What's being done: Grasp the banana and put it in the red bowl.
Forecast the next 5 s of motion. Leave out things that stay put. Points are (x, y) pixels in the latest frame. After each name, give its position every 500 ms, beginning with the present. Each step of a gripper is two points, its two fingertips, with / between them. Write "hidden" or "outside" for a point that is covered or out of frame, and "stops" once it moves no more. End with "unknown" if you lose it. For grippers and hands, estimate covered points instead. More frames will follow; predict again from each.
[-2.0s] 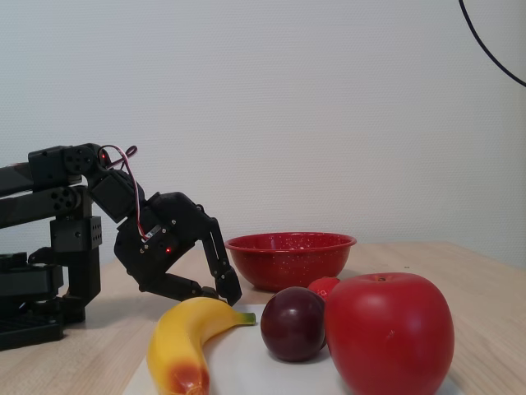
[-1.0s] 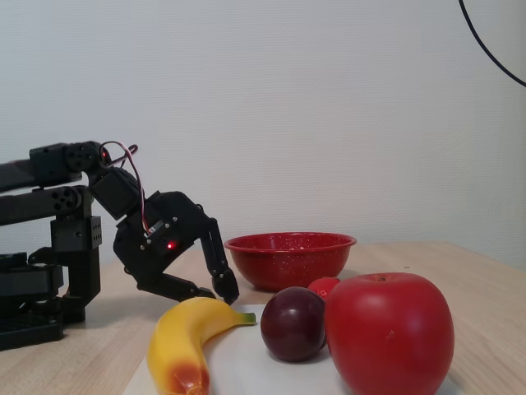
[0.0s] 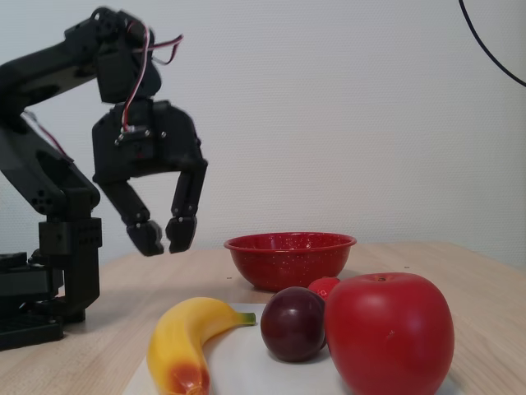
yellow banana: (187, 339) (187, 339) (187, 339) (187, 339) (187, 340) (182, 341) (174, 344) (176, 332) (216, 267) (256, 201) (283, 156)
dark purple plum: (295, 324) (295, 324) (295, 324) (301, 324) (307, 324) stops
black robot gripper: (157, 253)/(174, 252) (139, 269)/(196, 267) (121, 284)/(217, 283) (123, 311)/(228, 313) (125, 338)/(238, 343) (126, 350)/(230, 356) (126, 352)/(210, 359) (135, 341)/(201, 347) (177, 283)/(235, 276) (219, 225)/(269, 205) (248, 184)/(291, 156)

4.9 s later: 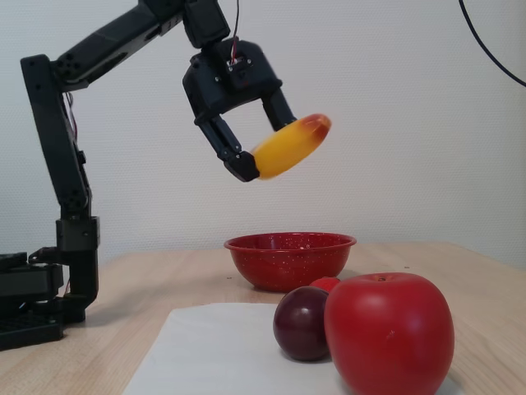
yellow banana: (288, 148) (262, 187) (289, 217) (288, 233) (294, 236) stops
black robot gripper: (253, 179)/(296, 148) (229, 207)/(270, 190) (261, 238)/(290, 216) (258, 251)/(291, 226) (254, 220)/(275, 204) (238, 175)/(248, 168) (201, 194)/(212, 186) (232, 247)/(242, 235) (257, 285)/(265, 271) (230, 307)/(240, 298) (225, 312)/(235, 304)

